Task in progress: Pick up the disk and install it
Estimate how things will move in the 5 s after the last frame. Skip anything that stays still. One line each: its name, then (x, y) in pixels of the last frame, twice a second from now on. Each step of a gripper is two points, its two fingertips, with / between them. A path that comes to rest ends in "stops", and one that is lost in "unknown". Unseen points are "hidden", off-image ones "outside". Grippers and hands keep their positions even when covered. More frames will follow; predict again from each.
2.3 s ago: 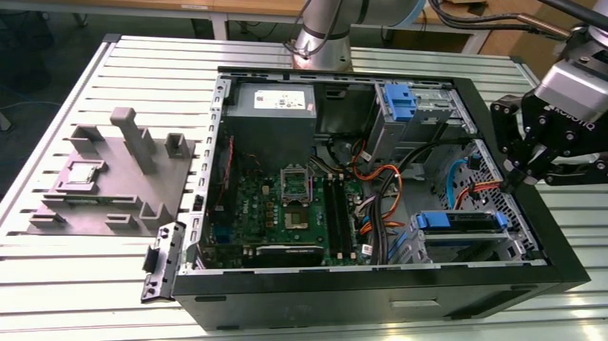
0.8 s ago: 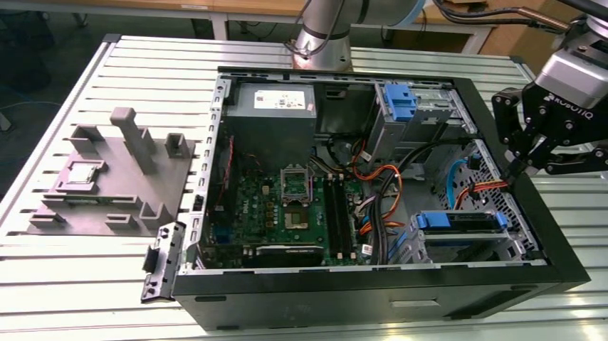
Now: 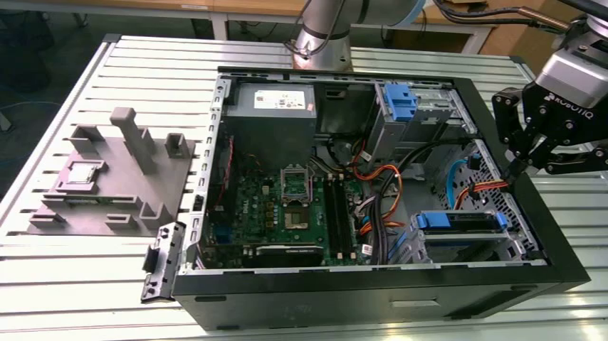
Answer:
gripper: (510, 178)/(510, 178) (508, 177)/(513, 181) (510, 180)/(516, 184) (509, 181)/(521, 189) stops

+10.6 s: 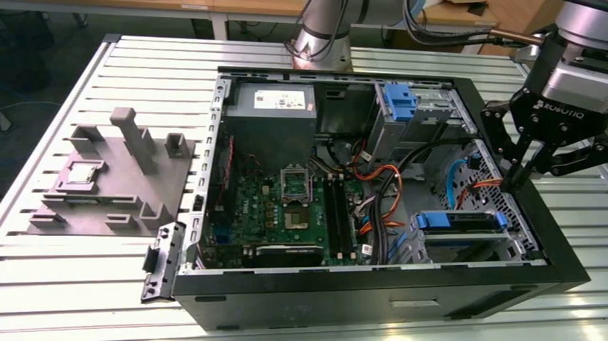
black SATA power connector with red and orange wires: (506, 185) (506, 185) (506, 185) (506, 185) (504, 185) (500, 185) (497, 186) (495, 186) (493, 187) stops
gripper: (508, 185)/(515, 188) (509, 185)/(515, 188) (509, 185)/(516, 188) (509, 185)/(515, 188) (505, 186)/(511, 188) (501, 186)/(507, 189) (499, 187)/(504, 190) (496, 188)/(501, 191) (496, 188)/(501, 191) (494, 188)/(500, 191) (490, 189)/(496, 192)

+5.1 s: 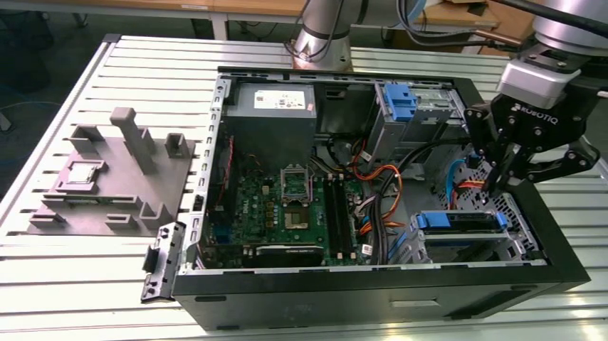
gripper: (490, 190)/(496, 193) (488, 192)/(494, 195) (486, 193)/(491, 196) (484, 193)/(488, 197) (483, 193)/(487, 197) (485, 193)/(490, 197) (486, 194)/(490, 198) (487, 198)/(492, 202) (486, 197)/(491, 201) (484, 198)/(488, 202) (482, 199)/(486, 203)

